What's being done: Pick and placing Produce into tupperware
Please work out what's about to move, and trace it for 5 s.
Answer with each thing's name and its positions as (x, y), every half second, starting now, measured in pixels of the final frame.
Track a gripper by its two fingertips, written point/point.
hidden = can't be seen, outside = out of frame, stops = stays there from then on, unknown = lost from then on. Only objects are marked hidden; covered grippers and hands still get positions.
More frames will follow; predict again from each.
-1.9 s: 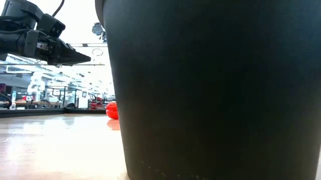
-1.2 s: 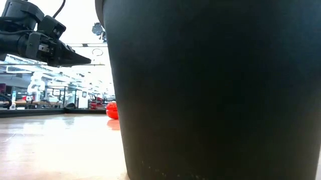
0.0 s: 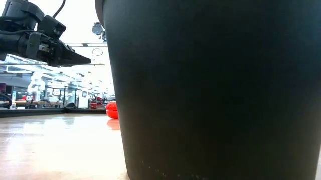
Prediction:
robot's left gripper: (90, 62)/(89, 62) (90, 63)/(90, 62) (90, 63)/(90, 62) (90, 63)/(90, 63) (90, 63)/(90, 63) (95, 45)/(95, 44) (97, 35)/(97, 34) (109, 43)/(109, 43) (115, 48)/(115, 47) (127, 58)/(127, 50) (132, 60)/(131, 53)
robot's right gripper: (245, 5)/(245, 5) (236, 26)/(236, 26) (239, 36)/(239, 36) (241, 40)/(241, 40) (241, 41)/(241, 41) (241, 42)/(241, 42) (241, 44)/(241, 44) (241, 46)/(241, 46) (241, 46)/(241, 46) (241, 49)/(241, 49) (241, 50)/(241, 50)

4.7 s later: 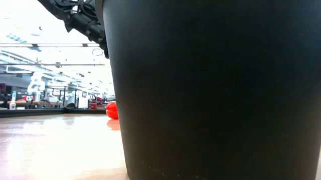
red toy tomato: (115, 110) (115, 110) (115, 110) (115, 110) (115, 110) (115, 110) (116, 110) (116, 110) (117, 110) (117, 103) hidden
robot's left gripper: (130, 59)/(131, 52) (128, 65)/(122, 59) (125, 84)/(112, 83) (124, 89)/(111, 88) (124, 101)/(110, 101) (122, 112)/(109, 112) (125, 110)/(112, 112) (124, 110)/(112, 112) (124, 110)/(112, 112) (123, 104)/(113, 106) (134, 83)/(124, 83)

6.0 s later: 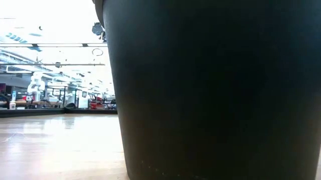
red toy tomato: hidden hidden hidden hidden hidden (81, 0) (85, 4) (85, 9) (81, 12) (77, 15) (77, 23)
robot's left gripper: (129, 36)/(122, 32) (127, 16)/(120, 11) outside outside outside outside (95, 6)/outside (91, 4)/outside (81, 12)/(70, 1) (82, 19)/(72, 9) (85, 27)/(75, 18)

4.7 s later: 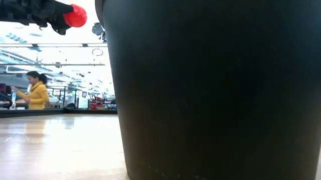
red toy tomato: (75, 16) (79, 27) (79, 28) (83, 23) (87, 18) (96, 15) hidden hidden hidden hidden hidden
robot's left gripper: (83, 20)/(73, 11) (86, 31)/(76, 22) (86, 31)/(76, 22) (87, 33)/(78, 23) (91, 25)/(82, 15) (102, 19)/(94, 9) (119, 27)/(113, 18) (137, 29)/(130, 19) (147, 39)/(141, 30) (156, 62)/(149, 55) (156, 60)/(148, 53)

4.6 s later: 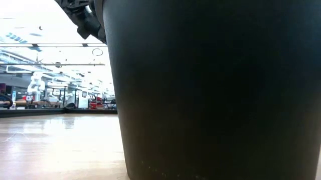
robot's left gripper: (155, 65)/(149, 59) (157, 61)/(148, 54) (156, 77)/(151, 72) (153, 74)/(149, 66) (151, 87)/(147, 84) (148, 95)/(144, 93) (148, 98)/(145, 96) (149, 110)/(144, 109) (148, 112)/(142, 111) (146, 114)/(138, 114) (149, 103)/(140, 103)

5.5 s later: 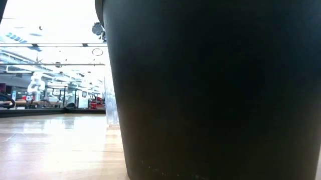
robot's left gripper: (143, 65)/(135, 61) (126, 42)/(125, 42) (123, 9)/(123, 9) (114, 3)/(114, 3) (101, 1)/(101, 1) (90, 8)/(90, 8) (84, 15)/(84, 15) (76, 16)/(76, 16) (75, 18)/(74, 18) (71, 21)/(70, 21) (72, 30)/(72, 30)
robot's right gripper: (240, 61)/(240, 61) (240, 60)/(240, 60) (239, 60)/(239, 60) (239, 60)/(239, 60) (238, 48)/(238, 48) (229, 46)/(229, 46) (225, 48)/(225, 48) (232, 37)/(232, 37) (240, 26)/(240, 26) (241, 32)/(241, 32) (241, 39)/(241, 39)

